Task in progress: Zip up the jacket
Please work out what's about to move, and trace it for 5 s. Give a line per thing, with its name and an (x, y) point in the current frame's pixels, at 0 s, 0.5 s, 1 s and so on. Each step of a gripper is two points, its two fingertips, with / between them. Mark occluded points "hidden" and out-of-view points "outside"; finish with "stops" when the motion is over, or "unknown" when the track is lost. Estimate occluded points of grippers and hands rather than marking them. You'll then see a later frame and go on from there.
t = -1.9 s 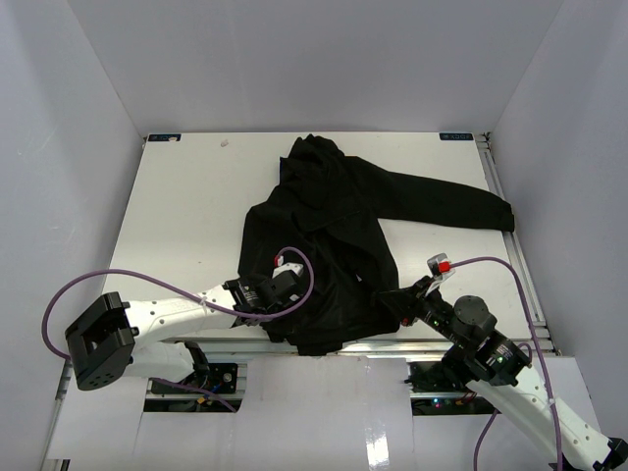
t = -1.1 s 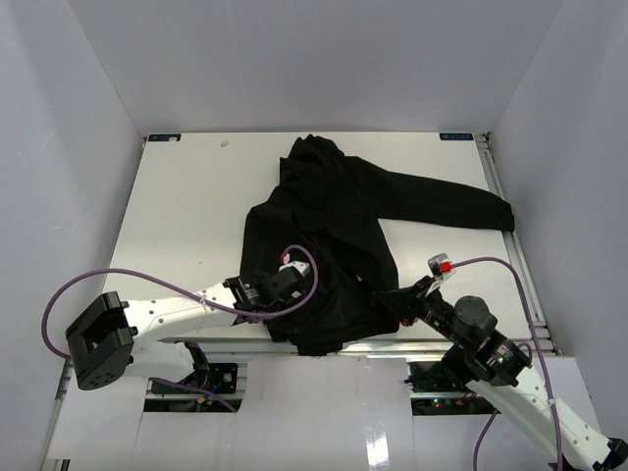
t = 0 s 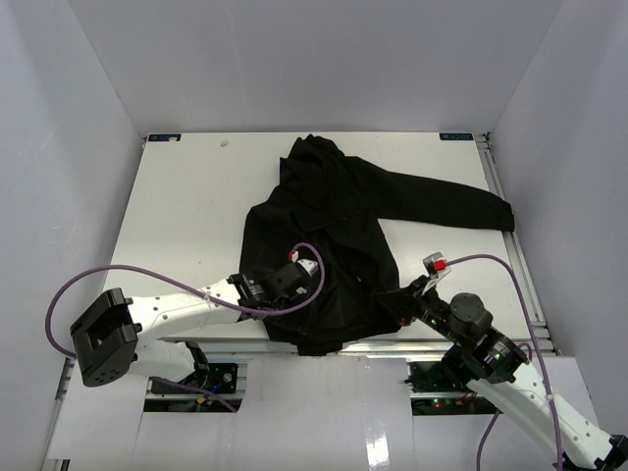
robot's left gripper: (290, 322)/(308, 329) (293, 329)/(309, 335) (304, 333)/(304, 333) (304, 319)/(304, 319) (308, 312)/(308, 312) (317, 300)/(317, 300) (328, 275)/(328, 275) (328, 273)/(328, 273) (332, 277)/(332, 277) stops
robot's right gripper: (376, 295)/(376, 295) (377, 295)/(377, 295) (378, 294)/(378, 294) (377, 295)/(377, 295) (374, 295)/(374, 295) (365, 295)/(365, 295) (354, 289)/(354, 289) stops

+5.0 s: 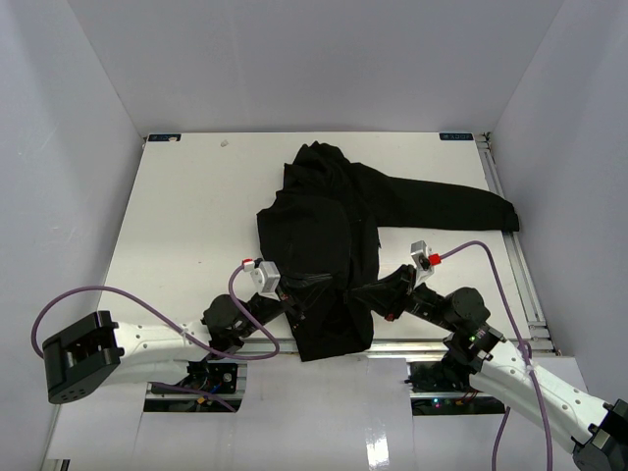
robot's left gripper: (333, 277)/(333, 277) (333, 275)/(333, 275) (332, 267)/(332, 267) (329, 265)/(329, 265) stops
robot's right gripper: (350, 290)/(350, 290) (351, 286)/(351, 286) (352, 284)/(352, 284) (349, 282)/(349, 282) (344, 280)/(344, 280) (345, 276)/(345, 276) (348, 277)/(348, 277) (343, 279)/(343, 279) stops

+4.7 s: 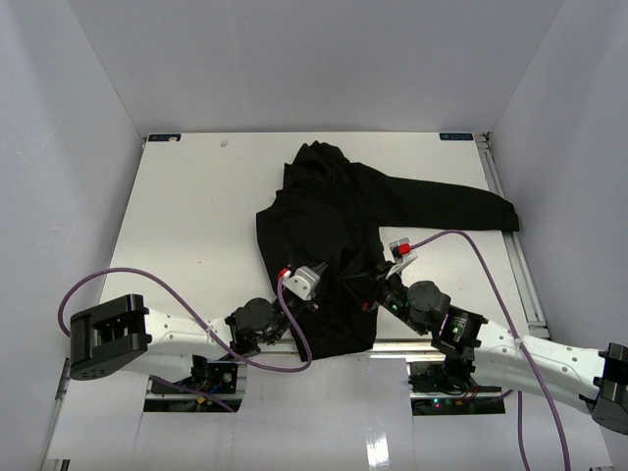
robot's left gripper: (328, 264)/(328, 264) (329, 264)/(329, 264) (332, 267)/(332, 267) (334, 268)/(334, 268) (335, 272)/(335, 272) (337, 276)/(337, 276) (341, 279)/(346, 287) (338, 277)/(348, 291) (338, 276)/(347, 290) (339, 278)/(351, 298) (341, 281)/(352, 299)

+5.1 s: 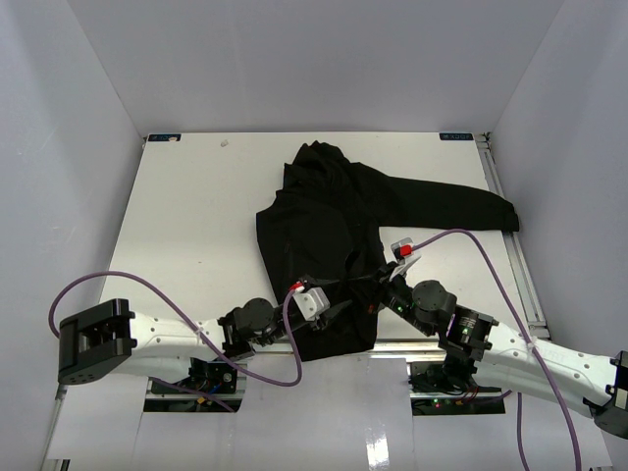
robot's left gripper: (342, 281)/(352, 299) (338, 276)/(347, 289) (343, 285)/(343, 285) (343, 285)/(343, 285) (344, 287)/(344, 287) (345, 288)/(345, 288) (349, 285)/(349, 285) (350, 284)/(350, 284) (349, 290)/(349, 290) (353, 301)/(353, 301) (351, 306)/(351, 306)
robot's right gripper: (347, 281)/(347, 281) (347, 281)/(347, 281) (348, 282)/(348, 282) (351, 283)/(351, 283) (353, 285)/(353, 285) (354, 284)/(354, 284) (358, 281)/(358, 281) (360, 282)/(360, 282) (356, 288)/(362, 284) (365, 289)/(378, 279) (365, 279)/(381, 266)

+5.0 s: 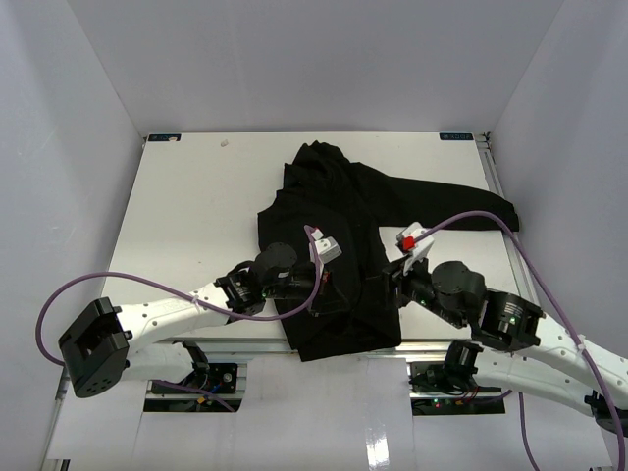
robot's right gripper: (365, 280)/(380, 267) (356, 313)/(371, 296) (355, 343)/(371, 323) (342, 343)/(358, 322) (342, 332)/(357, 315) (349, 322)/(354, 317) (352, 318)/(352, 318) (355, 314)/(355, 314) (355, 313)/(355, 313) (355, 314)/(356, 313) (360, 308)/(360, 308)

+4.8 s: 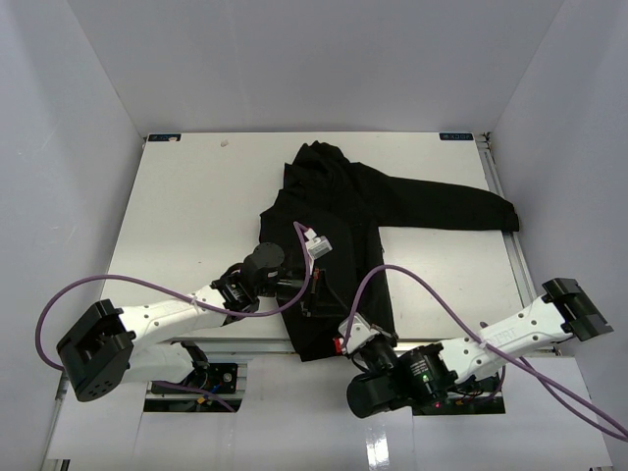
robot's left gripper: (349, 313)/(349, 313) (348, 315)/(348, 315) (346, 316)/(346, 316) (346, 318)/(346, 318) (346, 319)/(346, 319) (347, 319)/(347, 319) (346, 318)/(346, 318) (347, 317)/(347, 317) (347, 311)/(347, 311) (347, 310)/(347, 310) (345, 301)/(345, 301)
robot's right gripper: (357, 312)/(357, 312) (357, 313)/(360, 311) (357, 320)/(366, 310) (351, 331)/(357, 314) (345, 336)/(349, 318) (344, 324)/(347, 310) (345, 319)/(347, 314) (347, 315)/(347, 313) (352, 306)/(352, 306) (353, 305)/(353, 305) (353, 294)/(353, 294)

